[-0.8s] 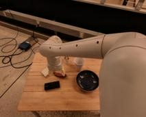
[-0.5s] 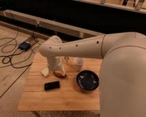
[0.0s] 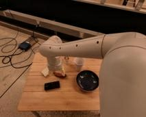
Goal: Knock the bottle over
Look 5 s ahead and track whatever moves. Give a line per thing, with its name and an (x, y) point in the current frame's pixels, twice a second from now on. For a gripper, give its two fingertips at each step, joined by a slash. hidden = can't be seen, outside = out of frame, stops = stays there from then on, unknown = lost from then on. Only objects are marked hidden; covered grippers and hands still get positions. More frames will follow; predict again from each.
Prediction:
clear plastic bottle: (67, 58) (67, 58) (67, 58) (67, 58) (67, 58) (67, 58) (67, 58) (67, 58) (66, 58) (66, 58) (64, 58)
robot's right gripper: (51, 77)/(65, 75) (51, 77)/(65, 75) (51, 77)/(65, 75) (51, 77)/(65, 75) (57, 69)/(71, 67) (61, 62)/(74, 60) (63, 57)/(74, 55) (62, 54)/(73, 51) (62, 54)/(72, 51) (60, 54)/(69, 50) (57, 57)/(66, 52)

